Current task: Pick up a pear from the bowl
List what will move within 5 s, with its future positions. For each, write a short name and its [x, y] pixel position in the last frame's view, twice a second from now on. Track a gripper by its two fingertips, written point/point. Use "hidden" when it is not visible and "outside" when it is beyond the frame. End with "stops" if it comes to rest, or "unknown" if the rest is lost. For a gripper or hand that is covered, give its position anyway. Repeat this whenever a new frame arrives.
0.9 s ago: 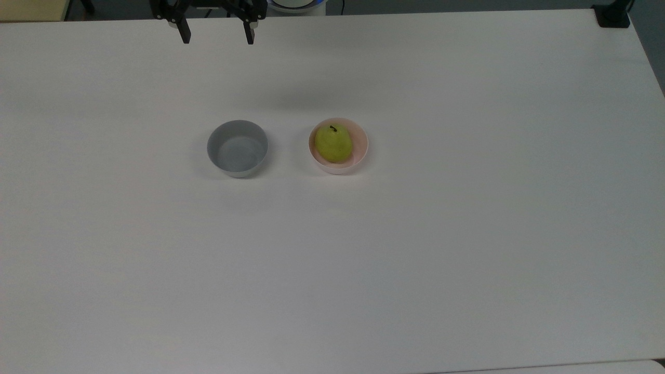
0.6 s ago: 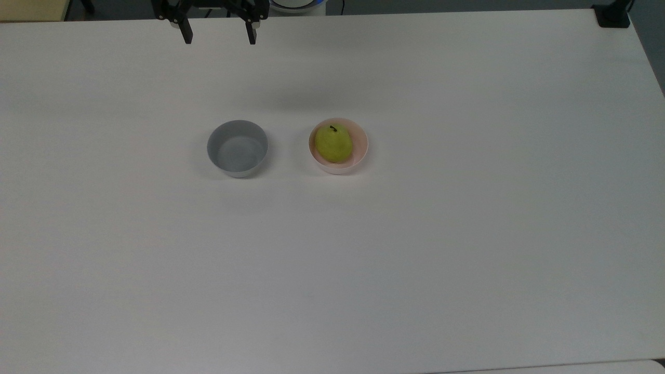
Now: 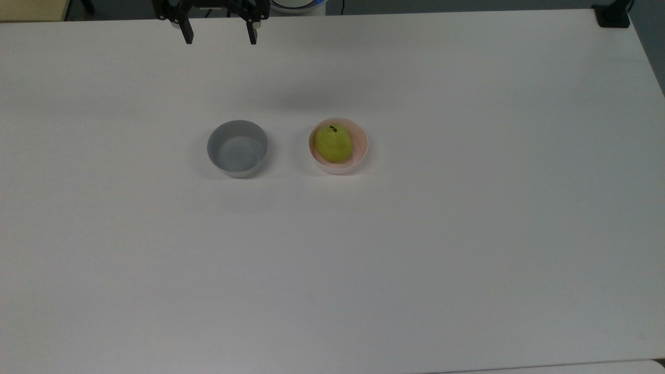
green pear: [334, 143] [334, 143] [334, 143] [334, 143] [334, 143] [334, 143] [337, 143] [336, 139] [327, 125] [294, 78] [246, 57]
gripper: [193, 44]/[251, 45] [197, 46]/[255, 40] [216, 54]/[271, 39] [260, 81]/[309, 63] [305, 120]/[350, 105] [322, 140]/[363, 125] [329, 146]/[357, 135] [329, 146]/[353, 137] [319, 130]/[344, 122] [280, 83]/[310, 76] [229, 58]/[262, 52]

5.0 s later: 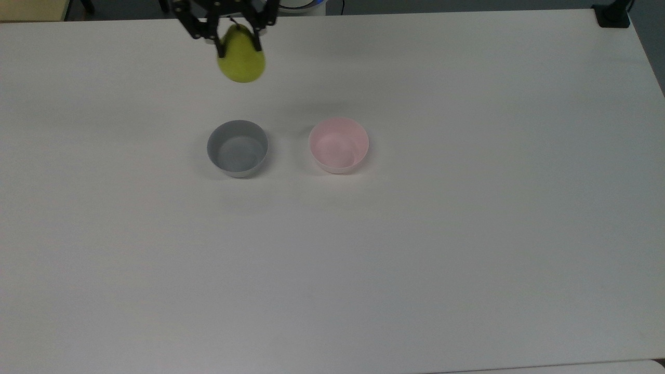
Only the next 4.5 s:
green pear: [241, 55] [162, 66] [141, 105] [150, 136] [150, 143] stops
gripper: [221, 57]/[254, 51] [139, 61]/[171, 54] [124, 108]/[152, 104] [134, 138]/[160, 134] [135, 143]/[160, 140] [116, 138]/[162, 134] [108, 99]/[157, 107] [131, 22]/[185, 30] [182, 11]/[240, 14] [201, 34]/[260, 31]

